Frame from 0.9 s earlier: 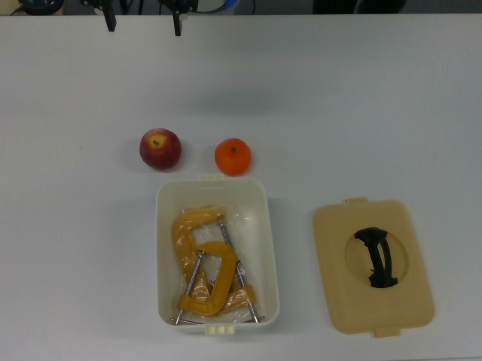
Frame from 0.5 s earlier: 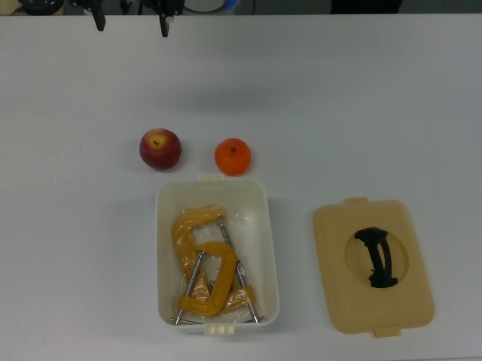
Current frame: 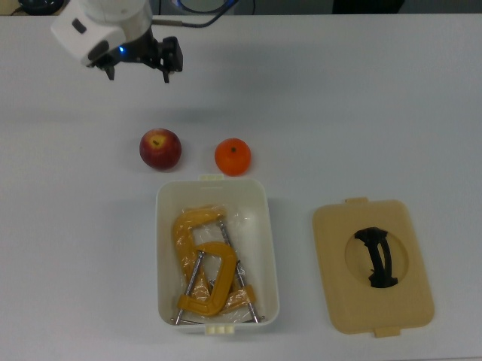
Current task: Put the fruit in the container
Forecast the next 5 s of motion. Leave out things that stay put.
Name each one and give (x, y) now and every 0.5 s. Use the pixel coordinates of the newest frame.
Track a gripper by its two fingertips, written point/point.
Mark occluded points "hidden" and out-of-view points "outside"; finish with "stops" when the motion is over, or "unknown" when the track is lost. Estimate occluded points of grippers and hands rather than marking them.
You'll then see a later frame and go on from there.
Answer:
red apple: (160, 149) (160, 149) (164, 151) (158, 147) (171, 168) (186, 208) (190, 225) stops
orange: (233, 156) (233, 156) (233, 156) (233, 156) (233, 156) (233, 156) (233, 156) (233, 156) (233, 156) (232, 158) (207, 130)
gripper: (114, 74)/(165, 77) (127, 129)/(172, 126) (143, 147)/(186, 143) (136, 149)/(178, 145) (143, 151)/(193, 150) (158, 194)/(216, 196) (157, 156)/(211, 154) (192, 141)/(234, 125) (206, 151)/(244, 134) (217, 157)/(245, 143) (185, 124)/(221, 112)

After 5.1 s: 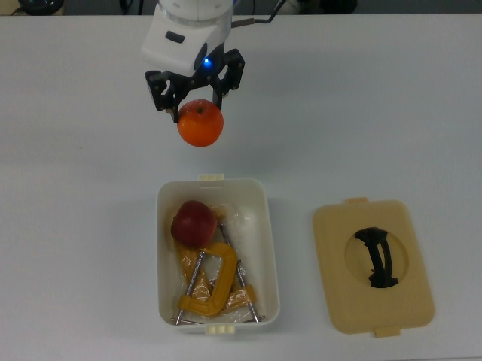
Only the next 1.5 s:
orange: (200, 123) (201, 206) (227, 278) (238, 310)
gripper: (177, 118)/(215, 107) (182, 193)/(222, 195) (170, 172)/(225, 176) (141, 53)/(198, 59)

